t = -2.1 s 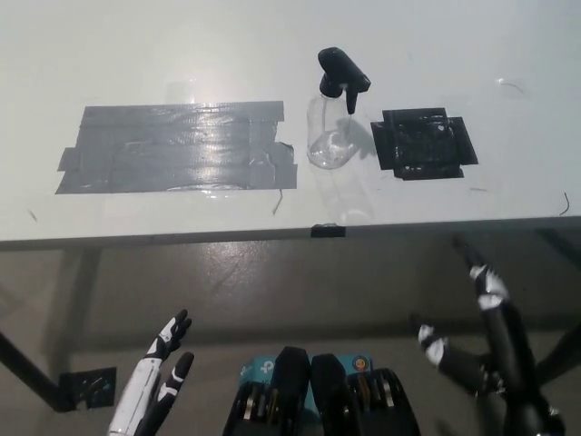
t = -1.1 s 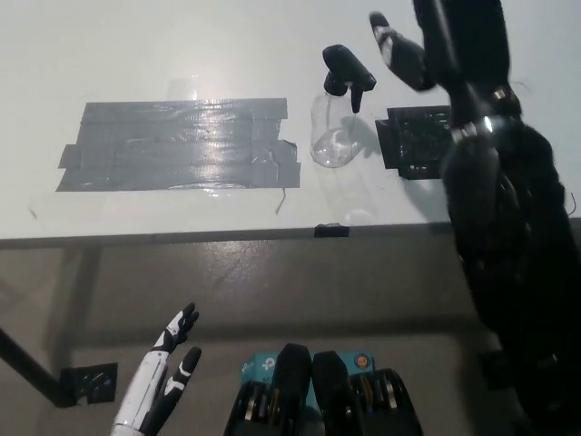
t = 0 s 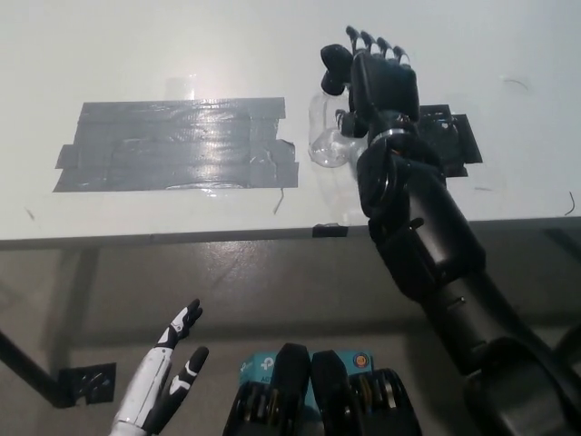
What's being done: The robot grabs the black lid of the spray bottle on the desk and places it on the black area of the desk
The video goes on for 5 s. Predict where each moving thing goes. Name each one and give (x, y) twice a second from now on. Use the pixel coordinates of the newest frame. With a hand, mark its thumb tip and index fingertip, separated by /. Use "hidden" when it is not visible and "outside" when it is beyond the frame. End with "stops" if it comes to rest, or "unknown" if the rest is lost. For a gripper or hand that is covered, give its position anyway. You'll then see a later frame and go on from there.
black spray lid with tube: (344, 73) (344, 70) (348, 66) (344, 63) stops
right robot hand: (340, 112)/(349, 28) (334, 101)/(340, 17) (332, 88)/(336, 8) (358, 85)/(356, 40) (382, 85)/(376, 73) (379, 68)/(375, 40) (363, 71)/(362, 7) (370, 79)/(367, 6) (357, 74)/(358, 1) (354, 93)/(348, 17) (354, 89)/(349, 16)

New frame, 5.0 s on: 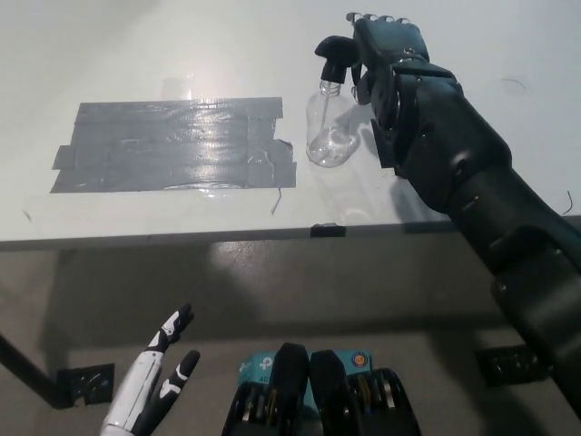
black spray lid with tube: (341, 60) (340, 60) (334, 59) (331, 59) (331, 59) (331, 59) (331, 59) (338, 53) (354, 38) (357, 29) hidden
clear plastic bottle: (330, 126) (330, 126) (330, 126) (330, 126) (330, 126) (330, 126) (329, 126) (326, 132) (318, 148) (315, 146) (316, 142)
left robot hand: (195, 352)/(189, 304) (196, 350)/(189, 301) (198, 349)/(190, 300) (201, 349)/(192, 298) (206, 349)/(194, 297) (208, 350)/(195, 298) (210, 349)/(196, 297) (214, 347)/(199, 294) (221, 348)/(201, 292) stops
right robot hand: (354, 89)/(349, 16) (349, 82)/(343, 7) (354, 71)/(346, 42) (359, 50)/(350, 49) (335, 25)/(345, 18) (300, 36)/(328, 0) (292, 84)/(310, 7) (313, 76)/(316, 14) (334, 11)/(328, 7) (338, 0)/(331, 0) outside

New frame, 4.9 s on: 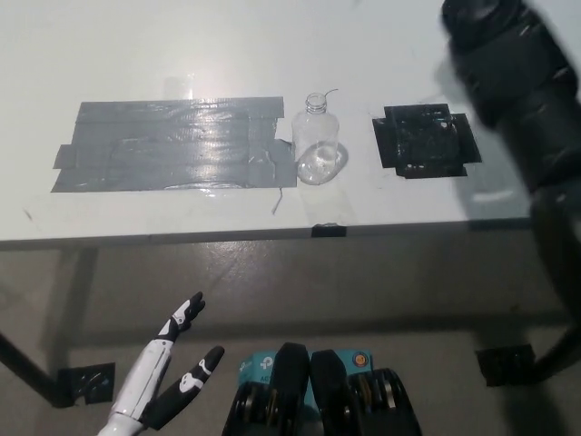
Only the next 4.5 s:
black spray lid with tube: hidden hidden (467, 38) (475, 88) (503, 111) (503, 111) (501, 111) (494, 111) (501, 112) (503, 113)
left robot hand: (221, 348)/(201, 293) (217, 350)/(196, 295) (200, 356)/(179, 303) (197, 353)/(175, 300) (196, 336)/(177, 283) (190, 296)/(184, 245) (196, 299)/(189, 249) (205, 352)/(196, 301) (204, 368)/(194, 318) (207, 373)/(194, 322)
right robot hand: outside outside (451, 2)/(458, 0) (443, 48)/(484, 0) (430, 64)/(483, 0) outside (397, 221)/(453, 130) (414, 360)/(473, 277) (414, 363)/(471, 284) (418, 361)/(470, 287)

